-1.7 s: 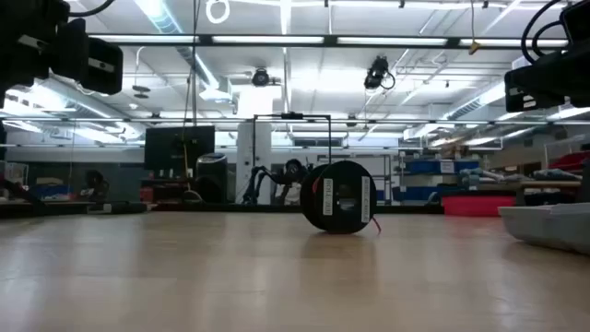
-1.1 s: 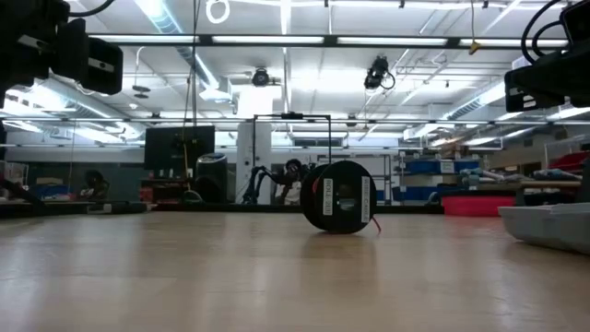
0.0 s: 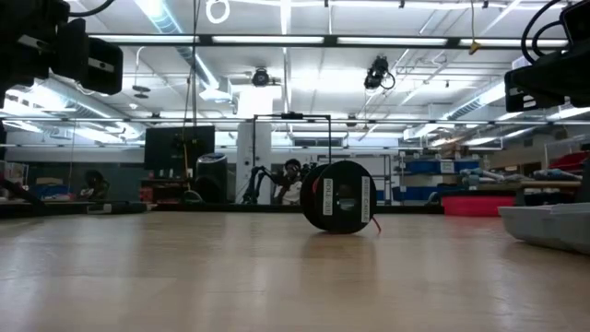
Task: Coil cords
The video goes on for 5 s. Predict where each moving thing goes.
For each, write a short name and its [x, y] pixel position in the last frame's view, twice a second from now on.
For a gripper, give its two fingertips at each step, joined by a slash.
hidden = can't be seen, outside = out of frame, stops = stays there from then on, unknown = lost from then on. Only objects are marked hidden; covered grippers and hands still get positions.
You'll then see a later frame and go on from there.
robot's left gripper: [78, 24]/[32, 4] [78, 24]/[32, 3] [78, 13]/outside outside [142, 16]/outside [170, 41]/[161, 17] [220, 19]/outside [268, 35]/[270, 14] [275, 31]/[279, 15] [270, 73]/[271, 56] [267, 77]/[269, 59]
robot's right gripper: [518, 81]/[512, 82] [518, 81]/[512, 82] [518, 81]/[512, 82] [506, 75]/[501, 74] outside [477, 24]/[476, 25] [424, 36]/[422, 39] [388, 61]/[386, 63] [367, 89]/[366, 90] [353, 130]/[350, 131] [346, 137]/[340, 139]

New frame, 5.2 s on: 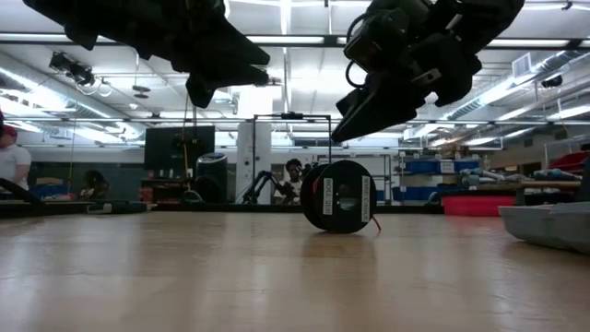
black cable spool: [338, 196] [338, 196] [341, 196] [332, 178] [322, 159] [314, 123] [310, 63] [306, 13] [306, 5] [306, 0] hidden
red cord: [339, 197] [339, 197] [343, 197] [333, 179] [324, 160] [316, 125] [310, 65] [305, 17] hidden hidden hidden
robot's left gripper: [267, 77]/[268, 60] [267, 77]/[268, 60] [266, 79]/[267, 62] [265, 82]/[266, 65] [265, 82]/[266, 65] [273, 60]/[275, 42] [299, 61]/[307, 50] [296, 50]/[309, 41] [300, 29]/[312, 20] [300, 27]/[313, 18] [316, 19]/[317, 19]
robot's right gripper: [341, 136]/[335, 139] [339, 141]/[330, 144] [336, 165]/[327, 167] [347, 179]/[338, 180] [348, 187]/[347, 187] [324, 95]/[324, 95] [320, 39]/[320, 39] [323, 3]/[323, 3] outside outside outside

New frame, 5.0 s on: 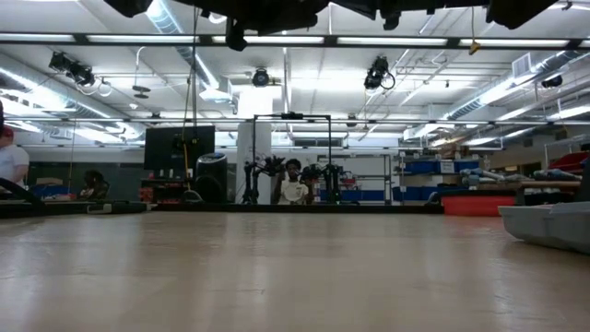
black cable spool: hidden [306, 2] [309, 13] [313, 43] [313, 28] [316, 7] [321, 50] [337, 14] hidden hidden [358, 53]
red cord: hidden hidden hidden [313, 48] [309, 33] [313, 17] [319, 44] [321, 28] [334, 26] [346, 37] [349, 39]
robot's left gripper: [316, 19]/[317, 19] [317, 17]/[317, 16] [328, 15]/[328, 15] outside [272, 12]/[272, 12] [306, 49]/[306, 49] outside [269, 18]/[269, 18] [304, 5]/[304, 5] outside outside
robot's right gripper: outside [325, 5]/[325, 5] [326, 23]/[326, 23] [331, 52]/[331, 52] [333, 32]/[333, 32] [333, 4]/[333, 4] [337, 57]/[337, 57] [353, 22]/[353, 22] outside [361, 56]/[361, 56] [382, 32]/[382, 32]

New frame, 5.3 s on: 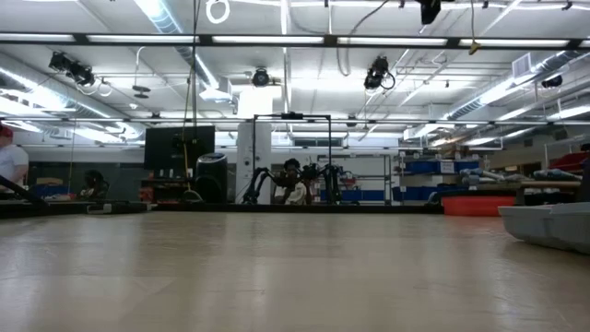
black cable spool: hidden [381, 44] [405, 107] [444, 55] hidden [396, 48] [403, 125] [451, 144] [469, 159] [482, 168] [490, 116]
red cord: [344, 32] [370, 39] [392, 61] [367, 32] [338, 22] [377, 58] [379, 82] [400, 93] [406, 96] [407, 92] [389, 68]
robot's right gripper: outside [380, 37]/[380, 37] [419, 103]/[419, 103] [450, 54]/[450, 54] outside [393, 50]/[393, 50] [413, 119]/[413, 119] [467, 137]/[467, 137] [474, 156]/[474, 156] [496, 165]/[496, 165] [496, 120]/[496, 120]

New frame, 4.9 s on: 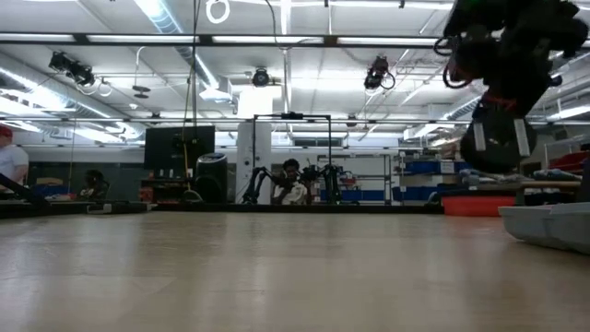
black cable spool: [498, 141] [458, 14] [415, 11] [391, 20] [378, 18] [370, 15] hidden hidden [326, 16] [345, 49] hidden
red cord: [398, 76] [350, 39] [360, 66] [369, 88] [357, 122] [341, 151] [331, 148] [326, 147] [323, 146] [295, 129] [277, 137]
robot's left gripper: outside outside outside [298, 6]/[299, 5] [295, 16]/[302, 8] [318, 5]/outside [326, 22]/[337, 9] [330, 26]/[335, 20] outside outside [295, 17]/[295, 17]
robot's right gripper: [500, 135]/[500, 135] [459, 19]/[459, 19] [422, 12]/[422, 12] [399, 28]/[399, 28] [399, 33]/[399, 33] [372, 8]/[372, 9] outside outside [343, 21]/[343, 21] [362, 47]/[362, 47] outside

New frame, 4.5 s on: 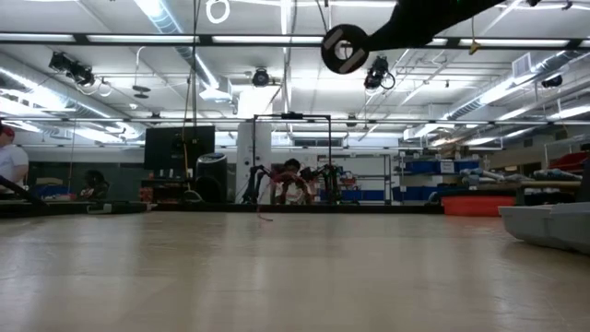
black cable spool: [345, 49] hidden hidden [353, 20] [365, 41] hidden hidden hidden hidden [363, 29] hidden
red cord: [295, 129] [277, 137] [258, 146] [270, 142] [283, 127] [280, 137] [273, 152] [277, 145] [289, 124] [299, 111] [299, 138]
robot's left gripper: outside [295, 17]/[295, 17] outside outside outside outside outside outside outside outside outside
robot's right gripper: [362, 47]/[362, 47] outside outside [355, 43]/[356, 43] [377, 55]/[377, 56] outside outside [354, 26]/[354, 26] [357, 78]/[357, 78] [379, 21]/[379, 21] outside

